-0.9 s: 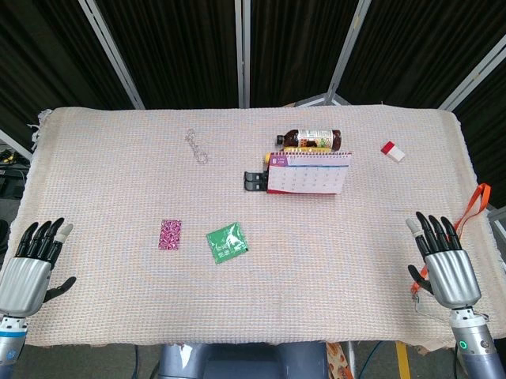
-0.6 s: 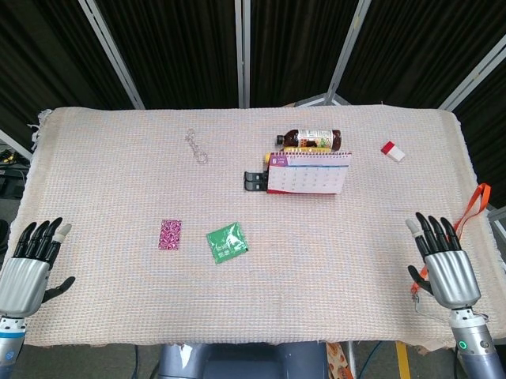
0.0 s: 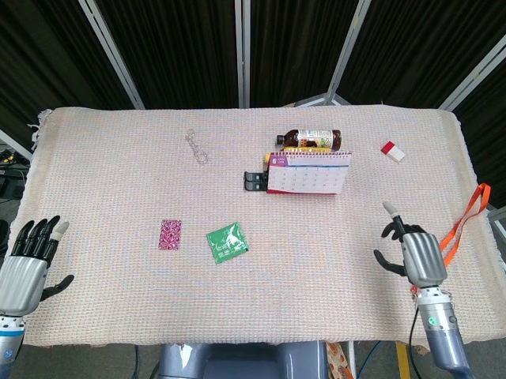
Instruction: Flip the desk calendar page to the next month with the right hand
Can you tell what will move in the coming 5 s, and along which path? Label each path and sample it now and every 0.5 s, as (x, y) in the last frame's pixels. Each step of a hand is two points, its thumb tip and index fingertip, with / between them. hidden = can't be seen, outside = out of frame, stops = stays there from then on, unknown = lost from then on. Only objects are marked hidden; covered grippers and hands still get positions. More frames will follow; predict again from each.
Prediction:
spiral desk calendar: (308, 173) (308, 173) (308, 173) (308, 173) (306, 172) (294, 165) (290, 161) (292, 153) (294, 141) (292, 158) (291, 169)
black plastic clip: (256, 181) (256, 181) (256, 181) (256, 181) (254, 180) (244, 178) (240, 177) stops
right robot hand: (375, 251)/(385, 203) (321, 241)/(334, 205) (311, 230)/(323, 204) (314, 219)/(328, 195) (314, 211)/(328, 188) (296, 201)/(309, 177) (285, 188)/(298, 166) (289, 171)/(299, 148) (306, 165)/(314, 131) (311, 174)/(320, 135) (312, 176)/(320, 131)

